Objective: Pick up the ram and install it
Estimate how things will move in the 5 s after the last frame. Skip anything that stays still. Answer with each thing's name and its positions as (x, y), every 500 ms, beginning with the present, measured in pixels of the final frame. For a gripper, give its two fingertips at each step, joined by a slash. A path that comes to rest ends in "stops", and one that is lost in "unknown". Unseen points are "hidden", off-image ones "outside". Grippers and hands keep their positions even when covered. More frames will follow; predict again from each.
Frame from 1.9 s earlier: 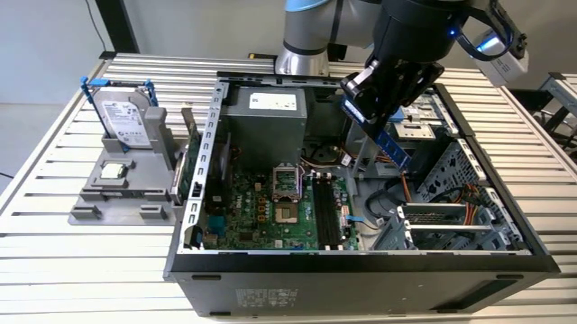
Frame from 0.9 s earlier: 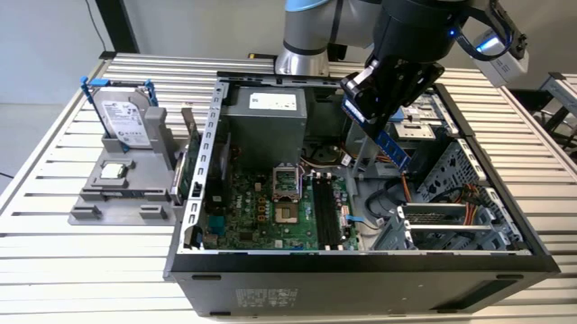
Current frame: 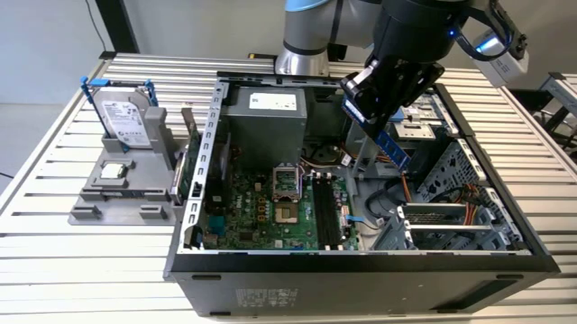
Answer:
RAM stick: (374, 131) (374, 131) (374, 131) (374, 131) (374, 132) (374, 132) (374, 132) (374, 133) (373, 135) (372, 138) (370, 142)

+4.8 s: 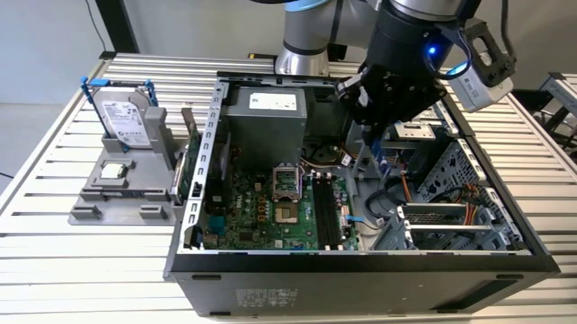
RAM stick: (371, 140) (368, 145) (366, 149) (363, 153) (363, 154) (362, 156) (361, 157) (359, 161) (357, 166) (353, 170) (351, 173)
gripper: (370, 140)/(370, 140) (368, 144)/(368, 144) (366, 149)/(366, 149) (364, 153)/(364, 153) (364, 155)/(364, 155) (363, 156)/(363, 156) (362, 158)/(362, 158) (361, 162)/(361, 162) (359, 166)/(359, 166) (356, 170)/(356, 170) (353, 174)/(353, 174)

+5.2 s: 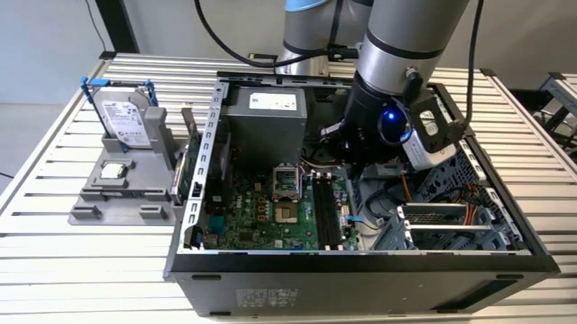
RAM stick: (351, 175) (349, 178) (347, 181) (346, 184) (345, 187) (344, 189) (342, 191) (340, 194) (339, 197) stops
gripper: (353, 175)/(353, 175) (351, 179)/(351, 179) (350, 182)/(350, 182) (348, 185)/(348, 185) (347, 188)/(347, 188) (347, 190)/(347, 190) (344, 193)/(344, 193) (342, 196)/(342, 196) (341, 199)/(341, 199) (340, 202)/(340, 202) (339, 204)/(339, 204)

